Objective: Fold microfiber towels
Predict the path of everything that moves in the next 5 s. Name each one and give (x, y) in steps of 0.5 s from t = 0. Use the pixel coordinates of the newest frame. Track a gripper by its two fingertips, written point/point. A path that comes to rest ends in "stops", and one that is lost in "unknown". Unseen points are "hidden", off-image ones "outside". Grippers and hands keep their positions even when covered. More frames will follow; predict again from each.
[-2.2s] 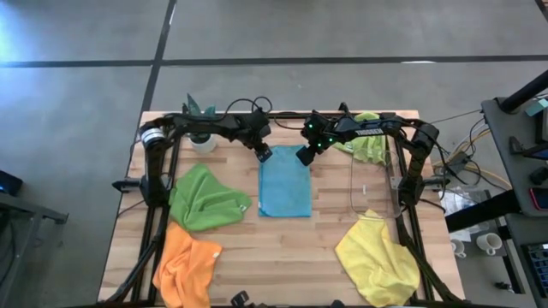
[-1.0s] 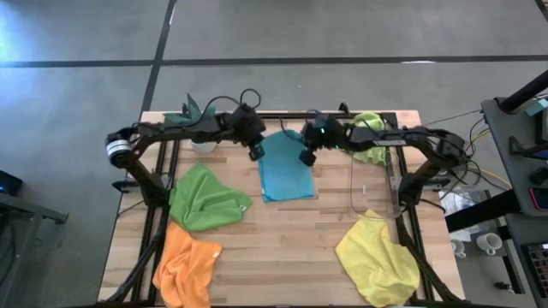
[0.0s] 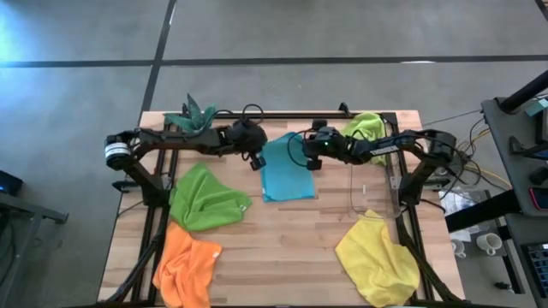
blue microfiber towel: (287, 168) (288, 175) (289, 181) stops
robot's left gripper: (264, 144)/(264, 144) (267, 162)/(267, 162) (268, 179)/(268, 179) (268, 187)/(268, 187) (269, 195)/(269, 196) (280, 178)/(280, 186) (276, 186)/(276, 193) (279, 179)/(279, 186) (271, 194)/(271, 201) (279, 171)/(279, 179) (269, 179)/(270, 186)
robot's right gripper: (300, 141)/(300, 141) (306, 156)/(306, 156) (309, 171)/(309, 171) (312, 179)/(312, 179) (315, 190)/(313, 184) (301, 180)/(301, 172) (310, 198)/(308, 190) (301, 195)/(301, 187) (305, 184)/(303, 178) (291, 188)/(290, 181) (298, 199)/(298, 193)

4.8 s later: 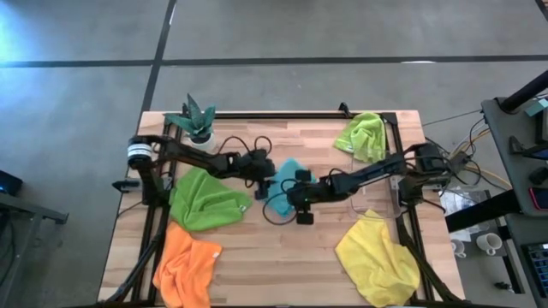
blue microfiber towel: (289, 186) (285, 183) (285, 183) (284, 183) (284, 183) (284, 183) (284, 183) (285, 183) (284, 183) (285, 179) (288, 170)
robot's left gripper: (275, 174)/(276, 181) (271, 184)/(272, 191) (260, 152)/(264, 158) (262, 155)/(267, 162) (254, 151)/(259, 160) (235, 161)/(240, 168) (231, 167)/(236, 175) (229, 171)/(233, 179) stops
robot's right gripper: (290, 202)/(289, 196) (302, 186)/(301, 180) (295, 163)/(297, 155) (292, 165)/(297, 156) (282, 175)/(289, 166) (276, 184)/(287, 173) (267, 181)/(284, 171) (271, 182)/(287, 176) (272, 187)/(287, 182) (279, 183)/(283, 182) (284, 173)/(284, 173)

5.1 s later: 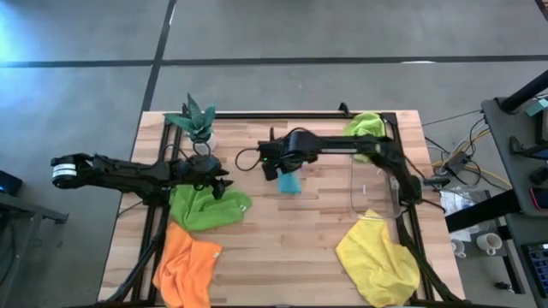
blue microfiber towel: (289, 169) (336, 155) (381, 169) (385, 180) (372, 180) (366, 185) (348, 168) (322, 156) (283, 155) (279, 156) (277, 156)
robot's left gripper: (229, 173)/(233, 181) (229, 173)/(234, 180) (232, 171)/(236, 179) (232, 172)/(237, 179) (232, 173)/(236, 180) (232, 174)/(236, 181) (236, 170)/(240, 178) (252, 158)/(254, 163) (274, 156)/(275, 162) (271, 151)/(273, 158) (274, 154)/(274, 156)
robot's right gripper: (288, 167)/(288, 167) (332, 151)/(332, 151) (381, 168)/(381, 168) (387, 181)/(388, 181) (368, 179)/(368, 179) (359, 186)/(360, 186) (362, 169)/(362, 169) (319, 157)/(319, 157) (283, 156)/(283, 155) (279, 157)/(279, 157) (278, 156)/(278, 155)

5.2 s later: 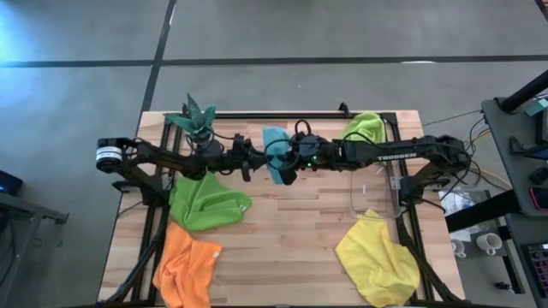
blue microfiber towel: (277, 156) (270, 177) (263, 198) (256, 211) (257, 210) (258, 209) (263, 198) (268, 194) (269, 192) (267, 175) (272, 180)
robot's left gripper: (274, 157)/(274, 157) (253, 166)/(253, 166) (249, 199)/(249, 199) (254, 210)/(254, 210) (255, 207)/(255, 207) (255, 205)/(255, 205) (261, 192)/(261, 193) (261, 190)/(261, 199) (260, 199)/(260, 199) (254, 164)/(254, 164) (256, 171)/(256, 171)
robot's right gripper: (278, 156)/(279, 156) (286, 162)/(289, 150) (267, 185)/(264, 171) (265, 204)/(261, 192) (263, 210)/(258, 199) (262, 206)/(261, 201) (278, 191)/(278, 191) (281, 186)/(281, 186) (287, 183)/(287, 183) (285, 164)/(285, 164) (288, 167)/(288, 166)

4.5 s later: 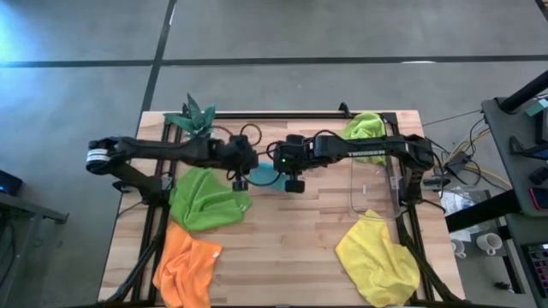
blue microfiber towel: (267, 175) (272, 180) (275, 199) (280, 210) (286, 211) (293, 211) (293, 211) (293, 211) (294, 211) stops
robot's left gripper: (254, 164)/(254, 164) (256, 171)/(256, 171) (255, 216)/(256, 219) (254, 211)/(256, 221) (254, 199)/(257, 209) (270, 192)/(272, 203) (272, 200)/(273, 211) (273, 200)/(273, 210) (273, 199)/(273, 210) stops
robot's right gripper: (285, 164)/(285, 164) (288, 167)/(288, 166) (290, 215)/(290, 212) (287, 229)/(289, 216) (297, 226)/(303, 215) (309, 213)/(319, 204) (314, 209)/(328, 204) (312, 204)/(325, 199) (308, 206)/(319, 197) (313, 209)/(323, 201) (314, 210)/(318, 206)

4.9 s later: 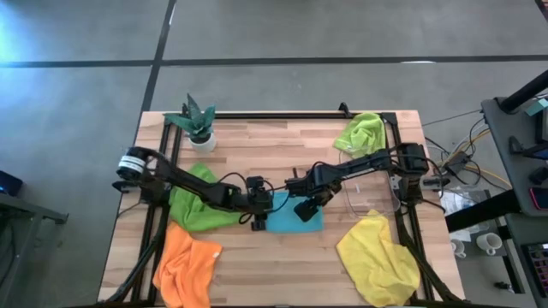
blue microfiber towel: (294, 211) (314, 215) (327, 218) (333, 220) (339, 220) (362, 234) (360, 215) (364, 193) (361, 187) (362, 182) (331, 179)
yellow microfiber towel: (378, 261) (378, 261) (378, 261) (378, 261) (378, 261) (380, 263) (380, 263) (380, 263) (378, 259) (376, 254) (368, 249)
clear plastic container: (368, 181) (368, 181) (368, 181) (368, 181) (368, 181) (368, 181) (368, 181) (368, 181) (366, 179) (366, 173) (351, 169)
robot's left gripper: (273, 198)/(274, 208) (261, 180)/(262, 192) (261, 182)/(262, 193) (268, 192)/(266, 204) (274, 210)/(270, 222) (266, 198)/(262, 211) (267, 190)/(265, 203) stops
robot's right gripper: (314, 210)/(320, 205) (321, 213)/(321, 212) (349, 232)/(349, 232) (352, 229)/(352, 229) (346, 224)/(346, 224) (395, 230)/(395, 230) (377, 195)/(377, 195) (376, 165)/(375, 165) (362, 165)/(362, 165) (369, 155)/(369, 155) (330, 164)/(330, 163)

